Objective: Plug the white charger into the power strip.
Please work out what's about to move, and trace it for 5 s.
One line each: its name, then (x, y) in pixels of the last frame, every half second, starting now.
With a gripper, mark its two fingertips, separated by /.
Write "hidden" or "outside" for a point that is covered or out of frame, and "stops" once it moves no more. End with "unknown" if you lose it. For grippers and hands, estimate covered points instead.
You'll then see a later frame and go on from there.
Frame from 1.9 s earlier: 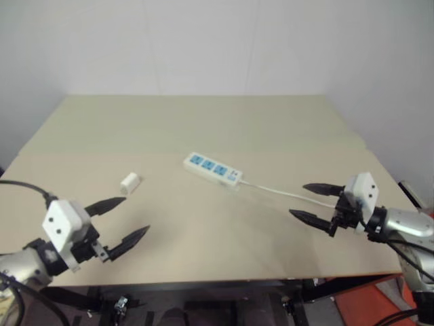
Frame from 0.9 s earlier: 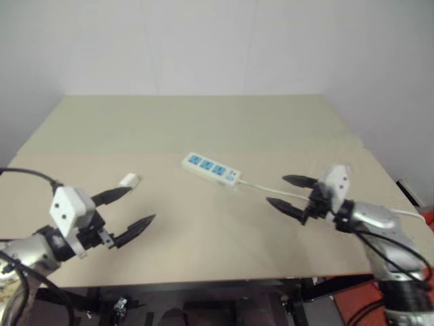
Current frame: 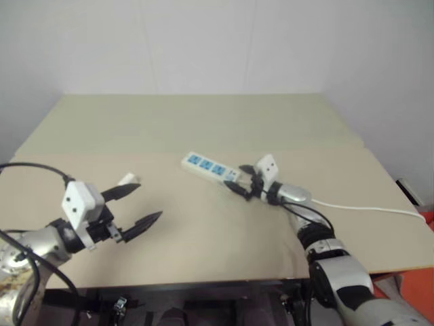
white power strip with blue sockets: (210, 169) (208, 170) (203, 169) (201, 175) (206, 211) (199, 223) stops
white charger: (128, 183) (125, 184) (119, 187) (121, 185) (121, 185) (121, 185) (121, 185) (121, 185) (122, 186) (124, 187) (152, 162)
left gripper: (141, 184)/(163, 211) (141, 185)/(163, 212) (139, 185)/(161, 213) (137, 185)/(158, 213) (141, 167)/(150, 198) (118, 154)/(125, 179) (115, 162)/(123, 181) (121, 169)/(130, 184) (121, 174)/(132, 186) (122, 177)/(135, 187) (155, 153)/(163, 161)
right gripper: (238, 166)/(223, 181) (233, 170)/(218, 185) (227, 173)/(211, 185) (226, 178)/(212, 193) (233, 201)/(228, 226) (228, 209)/(224, 236) (226, 210)/(222, 237) stops

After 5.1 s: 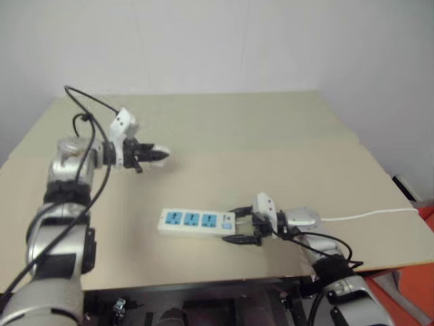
white charger: (159, 156) (199, 192) (208, 208) (216, 218) (218, 217) (213, 220) (207, 221) (202, 223) (205, 223) stops
left gripper: (163, 147)/(170, 155) (202, 183)/(207, 196) (211, 200)/(216, 212) (219, 210)/(224, 222) (221, 209)/(226, 220) (216, 211)/(221, 224) (210, 213)/(215, 226) (205, 215)/(210, 229) (207, 215)/(212, 229) stops

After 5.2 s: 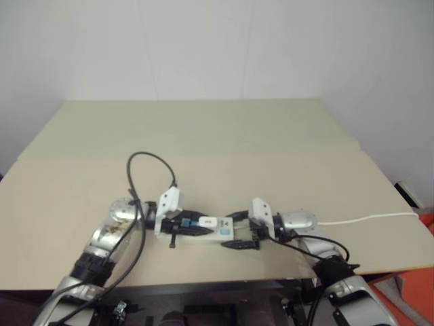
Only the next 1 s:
left gripper: (210, 217)/(214, 232) (196, 214)/(200, 236) (179, 211)/(183, 240)
right gripper: (224, 217)/(220, 244) (227, 217)/(224, 246) (231, 218)/(229, 249)

